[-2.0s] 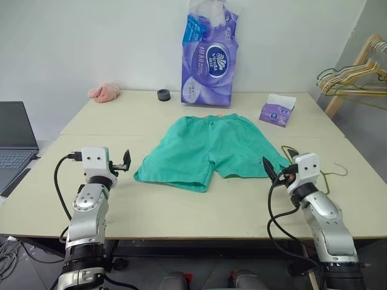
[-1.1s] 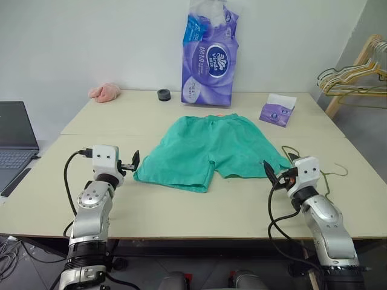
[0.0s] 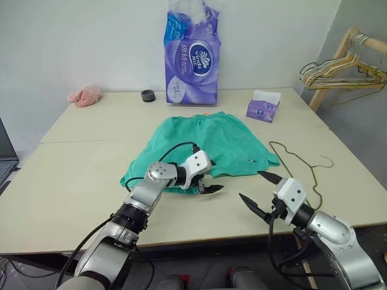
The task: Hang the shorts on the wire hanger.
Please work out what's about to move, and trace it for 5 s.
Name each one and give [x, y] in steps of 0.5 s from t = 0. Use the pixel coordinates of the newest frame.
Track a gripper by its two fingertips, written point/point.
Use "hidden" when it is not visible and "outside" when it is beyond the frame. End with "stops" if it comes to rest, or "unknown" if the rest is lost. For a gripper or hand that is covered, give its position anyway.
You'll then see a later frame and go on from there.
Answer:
green shorts: [200, 151] [198, 151] [198, 152] [181, 164] [157, 162] [161, 161] [166, 167] [169, 166] [170, 166] [170, 166] [166, 160]
olive green wire hanger: [302, 170] [301, 169] [301, 169] [291, 166] [289, 166] [290, 164] [291, 163] stops
left gripper: [216, 164]/[224, 186] [215, 171]/[223, 192] [218, 179]/[220, 181] [180, 204]/[182, 207] [125, 186]/[125, 188] [157, 187]/[161, 200] [154, 211]/[151, 240] [146, 184]/[152, 202] [200, 205]/[203, 233] [215, 197]/[222, 222] [196, 188]/[200, 202]
right gripper: [257, 172]/[239, 193] [259, 172]/[240, 193] [259, 171]/[240, 192] [260, 171]/[246, 195] [256, 179]/[246, 205] [249, 178]/[239, 205] [246, 173]/[236, 202] [242, 175]/[234, 204] [254, 195]/[252, 227] [258, 196]/[255, 228] [252, 182]/[247, 212]

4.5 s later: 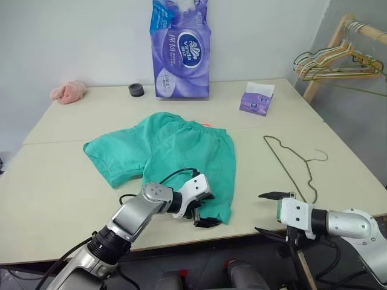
green shorts: [170, 166] [166, 160] [161, 155] [155, 148] [154, 146] [155, 146] [174, 162] [186, 180] [185, 201] stops
olive green wire hanger: [296, 164] [294, 163] [293, 161] [290, 160] stops
left gripper: [215, 197]/[222, 222] [196, 188]/[200, 202] [178, 178]/[178, 182] [155, 168]/[156, 175] [152, 167]/[153, 174] [148, 176]/[149, 183] [151, 200]/[151, 206] [146, 228]/[144, 234] [133, 271]/[131, 277] [136, 269]/[133, 280] [152, 245]/[146, 270]
right gripper: [258, 196]/[255, 228] [252, 182]/[247, 212] [247, 168]/[240, 196] [231, 148]/[225, 170] [206, 139]/[208, 158] [211, 147]/[213, 151] [231, 179]/[233, 182] [242, 209]/[244, 212] [253, 232]/[252, 236] [256, 237]/[252, 248] [241, 226]/[247, 250]

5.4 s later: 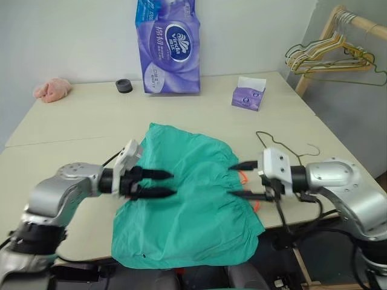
olive green wire hanger: [288, 159] [291, 159] [288, 158] [285, 158] [287, 153] [287, 130] [250, 111] [216, 118] [200, 124] [196, 123] [192, 121]
left gripper: [174, 176]/[177, 192] [199, 160]/[206, 177] [206, 165]/[209, 184] [214, 169]/[213, 192] [204, 149]/[208, 172] [182, 122]/[194, 140] [172, 119]/[183, 134] [175, 130]/[183, 147] [180, 145]/[185, 158] [185, 156]/[187, 162] [184, 156]/[184, 158]
right gripper: [228, 169]/[227, 192] [273, 144]/[258, 154] [286, 164]/[278, 172] [300, 184]/[298, 190] [311, 181]/[311, 185] [321, 142]/[321, 146] [295, 113]/[295, 116] [264, 111]/[263, 114] [247, 111]/[247, 115] [249, 113]/[248, 118] [246, 121]/[239, 143]

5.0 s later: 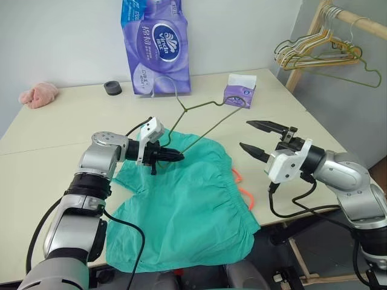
olive green wire hanger: [192, 121] [201, 151] [206, 156] [208, 160] [209, 161] [214, 158] [243, 169] [258, 180] [267, 184] [270, 189] [257, 178]
left gripper: [184, 156]/[184, 158] [174, 167]/[174, 170] [179, 166]/[179, 169] [180, 166]/[180, 170] [183, 165]/[182, 168] [185, 147]/[184, 160] [174, 141]/[176, 155] [177, 156]/[178, 170] [179, 161]/[179, 175] [180, 164]/[181, 179] [177, 154]/[180, 168]
right gripper: [246, 121]/[239, 143] [257, 134]/[250, 155] [242, 155]/[240, 174] [237, 165]/[236, 175] [237, 170]/[237, 175] [242, 173]/[241, 176] [261, 199]/[260, 202] [267, 218]/[267, 220] [271, 226]/[271, 229] [270, 232]/[270, 235] [258, 218]/[258, 221]

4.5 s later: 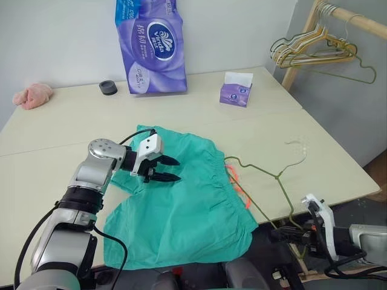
green shorts: [177, 203] [177, 202] [177, 200] [175, 201] [170, 202] [169, 203] [169, 202] [169, 202] [165, 202] stops
olive green wire hanger: [270, 189] [257, 178] [245, 166] [232, 160] [215, 163] [207, 166] [200, 166] [201, 159] [191, 159] [190, 164] [190, 153]
left gripper: [180, 164]/[181, 179] [177, 154]/[180, 168] [175, 144]/[179, 156] [182, 126]/[184, 145] [197, 137]/[193, 160] [193, 150]/[185, 173] [184, 169]/[183, 170] [187, 166]/[186, 168] [177, 162]/[176, 164] [175, 164]/[174, 166] [174, 159]/[172, 161]
right gripper: [270, 232]/[270, 235] [258, 218]/[258, 221] [245, 205]/[246, 207] [242, 196]/[242, 198] [239, 192]/[239, 194] [238, 185]/[238, 188] [236, 182]/[236, 185] [246, 172]/[243, 190] [255, 177]/[244, 197] [249, 189]/[235, 203] [241, 191]/[226, 204]

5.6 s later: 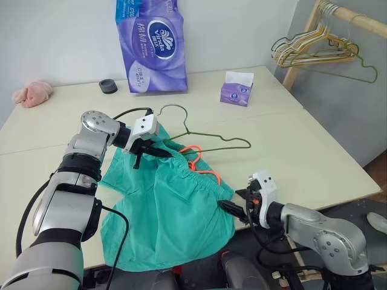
green shorts: [163, 201] [163, 200] [181, 199] [205, 192] [207, 193] [207, 192] [207, 193] [206, 193] [201, 192] [204, 187] [207, 184]
olive green wire hanger: [189, 141] [188, 141] [192, 135] [201, 137] [193, 147] [193, 147] [193, 149] [193, 150] [193, 153] [198, 156] [203, 155]
left gripper: [172, 155]/[171, 156] [172, 155]/[171, 156] [176, 153]/[175, 155] [181, 156]/[180, 159] [175, 159]/[174, 161] [177, 156]/[176, 158] [178, 157]/[177, 159] [177, 158]/[175, 160] [175, 164]/[174, 166] [181, 163]/[180, 164] [186, 162]/[185, 164]
right gripper: [235, 191]/[218, 202] [219, 197]/[215, 201] [250, 177]/[250, 179] [273, 159]/[272, 161] [270, 162]/[269, 164] [268, 167]/[268, 169] [269, 166]/[268, 168] [268, 163]/[267, 166] [249, 151]/[248, 153] [223, 152]/[222, 155] [216, 156]/[215, 159]

